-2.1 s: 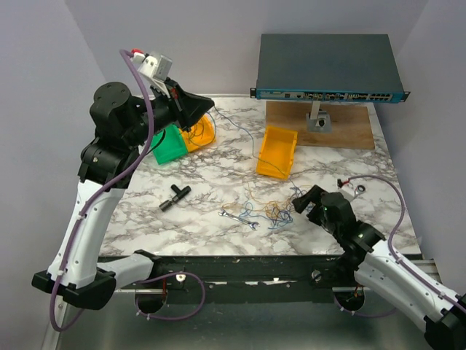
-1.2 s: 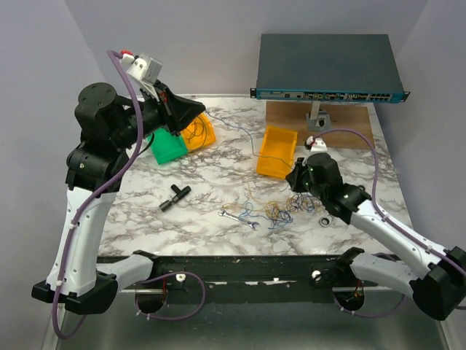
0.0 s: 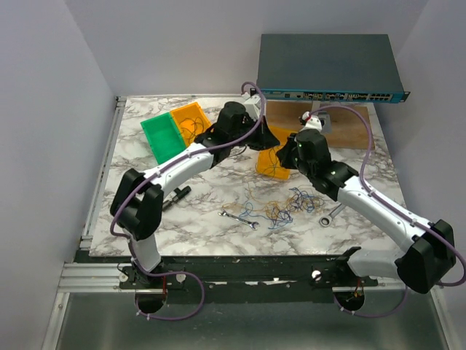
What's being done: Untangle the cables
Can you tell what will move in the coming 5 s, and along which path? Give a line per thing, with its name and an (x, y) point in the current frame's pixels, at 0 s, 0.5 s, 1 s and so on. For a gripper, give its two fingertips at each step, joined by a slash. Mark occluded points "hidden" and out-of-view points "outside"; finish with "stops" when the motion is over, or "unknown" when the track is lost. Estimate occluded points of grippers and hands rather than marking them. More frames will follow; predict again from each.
blue cable: (270, 162) (272, 157) (273, 156) stops
yellow cable: (266, 206) (266, 206) (266, 206) (266, 206) (266, 206) (266, 206) (266, 206) (266, 206) (264, 201) (258, 191) (234, 187)
light blue cable: (264, 217) (264, 217) (264, 217) (264, 217) (264, 217) (264, 217) (264, 217) (264, 217) (265, 213) (270, 210) (288, 218)
dark blue cable: (301, 199) (301, 199) (301, 199) (301, 199) (301, 199) (301, 199) (301, 199) (301, 199) (308, 196) (321, 194) (325, 207)
black cable: (282, 212) (282, 212) (282, 212) (282, 212) (282, 212) (282, 212) (282, 212) (282, 212) (285, 206) (292, 199) (302, 207)
robot's left gripper: (278, 142)/(278, 142) (281, 132)/(281, 132) (281, 133)/(281, 133) (272, 136)/(280, 136) (260, 133)/(279, 136) (229, 162)/(253, 169) (253, 183)/(270, 198) (274, 194)/(285, 206) (273, 200)/(274, 201) (250, 177)/(251, 177) (209, 170)/(209, 170)
robot's right gripper: (279, 153)/(280, 153) (285, 151)/(285, 151) (284, 150)/(285, 150) (280, 142)/(293, 145) (288, 151)/(310, 158) (303, 181)/(324, 191) (301, 196)/(319, 206) (300, 199)/(314, 207) (306, 203)/(309, 205) (321, 194)/(321, 195) (332, 183)/(345, 202)

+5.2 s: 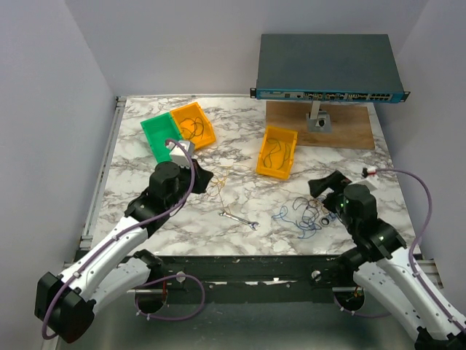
yellow cable: (222, 185) (224, 184) (235, 189) (246, 194) (252, 193) (253, 186) (237, 174) (218, 161) (212, 148) (189, 120) (166, 92)
thin yellow cable: (315, 203) (312, 202) (312, 202) (312, 202) (314, 202) (314, 199) (318, 195) (321, 192) (315, 194) (314, 196) (313, 198)
robot's left gripper: (212, 173)/(212, 173) (223, 174)/(223, 174) (224, 175)/(224, 175) (225, 183)/(238, 190) (238, 182)/(255, 194) (248, 175)/(260, 184) (239, 167)/(239, 167) (206, 167)/(206, 167) (187, 134)/(188, 134) (162, 99)/(162, 99) (144, 80)/(144, 80)
robot's right gripper: (310, 181)/(328, 194) (265, 183)/(281, 179) (264, 174)/(264, 174) (270, 167)/(270, 167) (272, 164)/(273, 164) (276, 154)/(277, 154) (313, 148)/(314, 148) (346, 150)/(346, 150) (301, 159)/(301, 159) (292, 161)/(293, 161) (287, 162)/(287, 162)

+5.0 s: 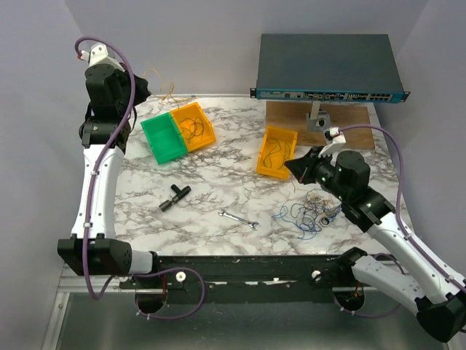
yellow cable: (166, 92) (158, 88) (154, 87) (154, 90) (151, 88) (144, 83) (153, 110) (164, 131) (168, 138) (165, 141) hidden
robot's left gripper: (144, 80)/(144, 80) (135, 87)/(135, 86) (126, 60)/(126, 60) (133, 81)/(133, 81) (126, 54)/(126, 54) (119, 67)/(119, 67) (137, 114)/(137, 114) (144, 129)/(144, 129) (152, 131)/(152, 131) (154, 139)/(161, 137) (157, 136)/(182, 128)
robot's right gripper: (286, 162)/(287, 162) (282, 161)/(282, 161) (280, 160)/(280, 160) (280, 159)/(280, 159) (280, 159)/(280, 159) (279, 160)/(280, 160) (278, 161)/(279, 160) (279, 161)/(280, 161) (280, 164)/(280, 164) (281, 165)/(281, 165) (271, 171)/(272, 171)

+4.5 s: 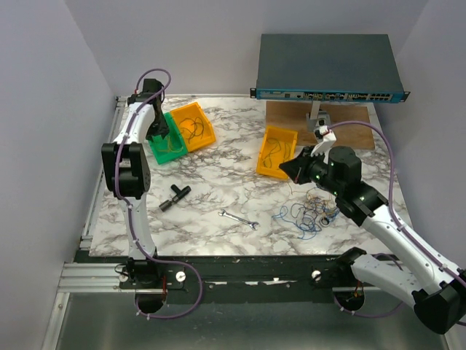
thin yellow cable: (313, 198) (308, 198) (273, 188) (224, 214) (224, 214) (224, 214) (224, 214) (221, 199) (225, 189) (237, 196) (242, 195)
dark blue cable: (324, 208) (324, 209) (293, 205) (293, 204) (294, 208) (294, 208) (294, 208) (256, 189) (240, 181) (275, 197) (260, 197)
black cable: (307, 211) (307, 211) (298, 212) (297, 212) (297, 212) (297, 212) (297, 212) (299, 214) stops
robot's left gripper: (152, 140)/(161, 137) (163, 139)/(188, 132) (192, 162)/(212, 163) (203, 174)/(223, 177) (232, 180)/(250, 187) (250, 187)/(263, 195) (264, 197)/(264, 197) (248, 165)/(249, 165) (237, 140)/(237, 140) (259, 164)/(259, 164) (263, 160)/(263, 160)
robot's right gripper: (281, 165)/(281, 165) (269, 171)/(269, 171) (221, 147)/(235, 142) (262, 182)/(283, 180) (282, 198)/(305, 200) (288, 206)/(308, 211) (289, 203)/(306, 208) (305, 204)/(317, 214) (293, 190)/(314, 199) (270, 178)/(287, 174) (266, 188)/(280, 181)

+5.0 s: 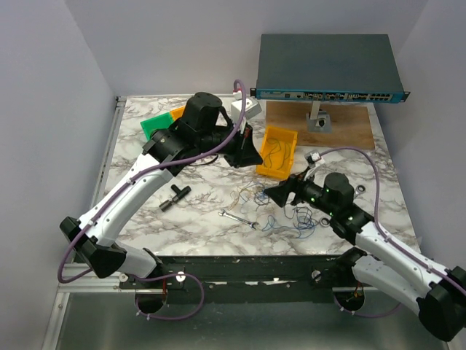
thin yellow cable: (242, 195) (247, 195) (251, 189) (260, 196) (262, 202) (263, 209) (265, 207) (266, 198) (263, 198) (261, 198) (245, 191)
dark blue cable: (258, 196) (276, 204) (278, 203) (294, 206) (291, 205) (285, 203) (284, 199) (283, 184) (278, 190) (282, 187) (295, 173)
robot's left gripper: (262, 160)/(263, 160) (268, 162)/(268, 162) (226, 119)/(226, 119) (210, 122)/(211, 122) (246, 169)/(259, 184) (269, 158)/(276, 177) (282, 173)/(284, 180) (278, 171)/(278, 171) (277, 165)/(277, 165) (278, 172)/(278, 172) (251, 148)/(251, 148)
robot's right gripper: (265, 189)/(279, 182) (262, 180)/(271, 174) (281, 188)/(283, 189) (310, 193)/(313, 195) (297, 190)/(298, 190) (285, 188)/(286, 188) (285, 188)/(286, 188) (293, 195)/(306, 199) (282, 192)/(301, 191) (275, 193)/(285, 187) (304, 183)/(305, 183)

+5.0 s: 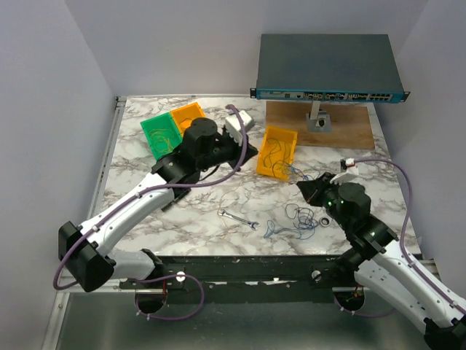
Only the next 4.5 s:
thin yellow cable: (246, 191) (222, 198) (222, 195) (221, 181) (222, 177) (222, 174) (222, 169) (226, 174) stops
dark blue cable: (293, 171) (325, 208) (325, 208) (330, 202) (330, 206) (328, 210) stops
robot's left gripper: (257, 150)/(257, 150) (208, 145)/(209, 145) (214, 142)/(214, 142) (217, 138)/(217, 138) (219, 142)/(220, 142) (214, 154)/(214, 154) (209, 168)/(209, 168) (214, 172)/(214, 172) (217, 176)/(219, 177) (219, 177)/(220, 178)
robot's right gripper: (300, 182)/(301, 182) (335, 199)/(338, 202) (290, 187)/(311, 192) (238, 203)/(251, 195) (205, 205)/(215, 197) (204, 184)/(204, 184) (213, 170)/(213, 169) (220, 168)/(220, 168) (218, 172)/(218, 172) (216, 173)/(216, 173)

